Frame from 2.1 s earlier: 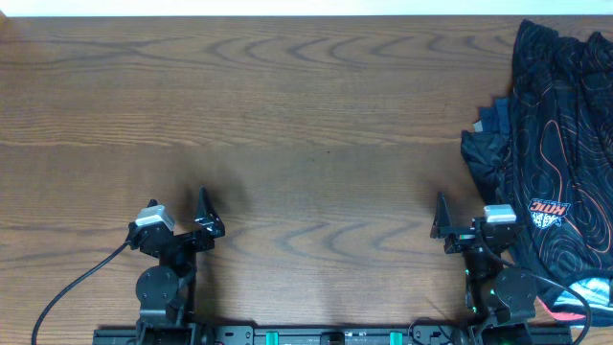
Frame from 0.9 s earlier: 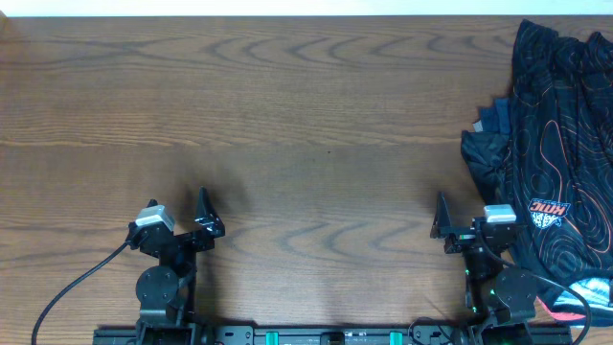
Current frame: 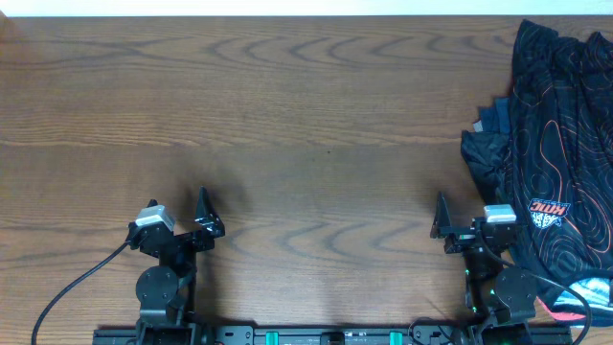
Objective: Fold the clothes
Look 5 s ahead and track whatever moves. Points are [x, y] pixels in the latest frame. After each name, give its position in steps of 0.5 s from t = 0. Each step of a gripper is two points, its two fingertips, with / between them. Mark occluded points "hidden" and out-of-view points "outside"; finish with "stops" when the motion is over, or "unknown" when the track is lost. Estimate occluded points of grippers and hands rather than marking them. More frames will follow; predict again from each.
black patterned jersey: [561, 168] [561, 168] [561, 168] [561, 168] [561, 168] [561, 168] [561, 142] [512, 149] [445, 177] stops
robot's left gripper: [156, 202]/[201, 189] [156, 202]/[201, 189] [162, 205]/[208, 192] [161, 196]/[210, 180] [167, 199]/[214, 184] [167, 199]/[214, 184] [166, 199]/[214, 184] [166, 199]/[214, 184] [179, 197]/[225, 184] [254, 255]/[292, 234] [270, 272]/[307, 251]
robot's right gripper: [440, 194]/[494, 190] [440, 194]/[493, 190] [444, 192]/[498, 190] [455, 164]/[508, 165] [460, 160]/[500, 160] [479, 159]/[479, 159] [504, 100]/[504, 100] [356, 134]/[356, 134] [287, 187]/[312, 170] [410, 124]/[453, 123] [440, 134]/[483, 138]

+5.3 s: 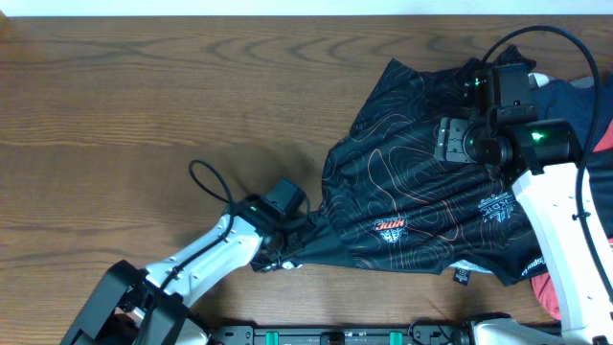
black patterned jersey: [441, 179] [338, 175] [299, 171] [297, 171] [290, 172] [290, 172] [290, 172] [290, 172] [290, 172] [287, 172] [272, 167]
robot's left gripper: [282, 254]/[283, 253] [141, 143]/[156, 126] [202, 222]/[237, 190] [263, 249]/[267, 246] [144, 178]/[146, 174] [200, 239]/[234, 205] [277, 280]/[315, 254] [284, 272]/[309, 251] [289, 269]/[311, 249] [283, 258]/[283, 257] [181, 238]/[181, 237]
robot's right gripper: [441, 139]/[483, 143] [442, 140]/[485, 145] [441, 142]/[486, 147] [442, 145]/[486, 149] [443, 147]/[488, 152] [443, 147]/[489, 152] [443, 149]/[489, 153] [443, 152]/[489, 157] [443, 153]/[490, 158] [444, 154]/[491, 159] [428, 153]/[467, 159]

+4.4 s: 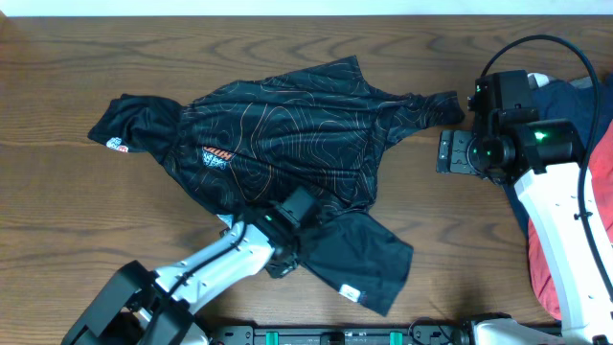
black patterned jersey: [290, 172] [275, 168] [263, 165] [263, 165] [263, 165] [265, 156] [268, 134] [302, 149] [345, 174] [318, 91] [309, 31]
robot's left gripper: [296, 257]/[297, 257] [197, 236]/[198, 235] [170, 247]/[170, 246] [172, 248]/[173, 247] [172, 248]/[173, 247] [173, 245]/[173, 244] [154, 173]/[155, 172] [124, 118]/[125, 117] [114, 107]/[115, 106] [150, 33]/[151, 33] outside
robot's right gripper: [443, 154]/[490, 159] [436, 153]/[478, 159] [394, 134]/[420, 141] [413, 123]/[438, 137] [417, 141]/[438, 153] [431, 149]/[431, 149] [489, 111]/[489, 111] [571, 105]/[571, 105] outside [534, 18]/[534, 18] outside

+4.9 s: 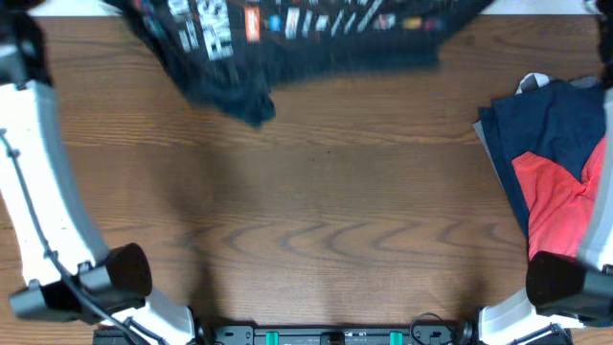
black patterned jersey: [297, 24] [356, 60] [391, 82] [391, 82] [391, 82] [375, 96] [356, 113] [346, 141] [343, 145] stops
robot's left gripper: outside [159, 63]/[160, 63] [244, 112]/[272, 103] [289, 161]/[319, 152] [315, 131]/[334, 125] [275, 144]/[276, 144] [213, 178]/[214, 178] [200, 230]/[201, 230] [199, 223]/[200, 222] [211, 173]/[212, 173] [196, 177]/[219, 164]
robot's right gripper: outside [546, 65]/[546, 65] [526, 127]/[526, 127] [528, 125]/[528, 125] [528, 126]/[528, 126] [528, 128]/[528, 128] [509, 173]/[509, 173] [518, 225]/[518, 225] [528, 216]/[528, 216] [499, 152]/[499, 152] [477, 154]/[497, 161]

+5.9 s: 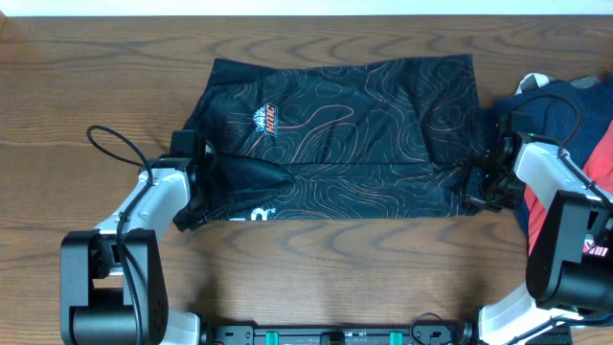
black patterned jersey: [339, 146] [340, 158] [341, 159] [341, 159] [341, 159] [341, 165] [343, 164] [343, 164] [338, 175] stops
robot's left gripper: [201, 220]/[210, 214] [200, 243]/[201, 243] [191, 227]/[213, 210] [188, 218]/[208, 202] [195, 224]/[195, 223] [172, 242]/[176, 237] [178, 218]/[202, 198] [197, 220]/[198, 220] [182, 254]/[183, 252] [152, 190]/[174, 169] [184, 110]/[211, 96]
robot's right gripper: [481, 207]/[481, 207] [489, 231]/[489, 231] [489, 231]/[490, 231] [489, 231]/[490, 231] [489, 232]/[491, 232] [489, 241]/[491, 242] [472, 221]/[514, 237] [471, 218]/[512, 235] [472, 223]/[512, 238] [471, 179]/[511, 196] [458, 162]/[501, 179]

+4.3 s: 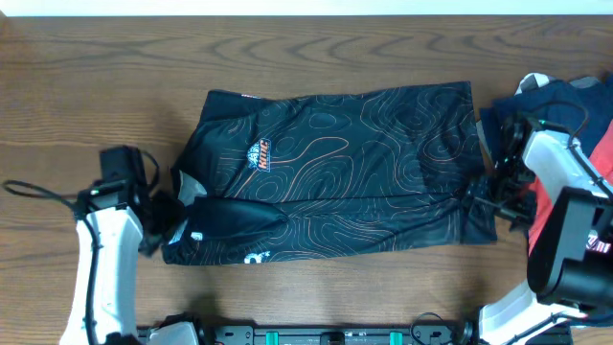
black patterned jersey: [335, 178] [335, 178] [335, 178] [335, 178] [335, 178] [335, 178] [335, 178] [335, 178] [335, 179] [335, 182] [334, 198]
robot's left gripper: [159, 237]/[181, 214] [171, 132]/[195, 116] [186, 93]/[214, 81] [203, 95]/[231, 86] [218, 100]/[225, 98] [219, 109]/[220, 108] [220, 117]/[221, 116] [224, 123]/[225, 123] [224, 124]/[225, 124] [224, 125]/[225, 125] [198, 145]/[199, 144]
robot's right gripper: [470, 211]/[510, 227] [461, 161]/[504, 178] [456, 162]/[499, 179] [451, 162]/[494, 178] [451, 161]/[494, 177] [453, 155]/[497, 170] [451, 80]/[493, 87] [437, 78]/[475, 87] [456, 86]/[462, 87] [467, 101]/[467, 101] [484, 131]/[484, 131]

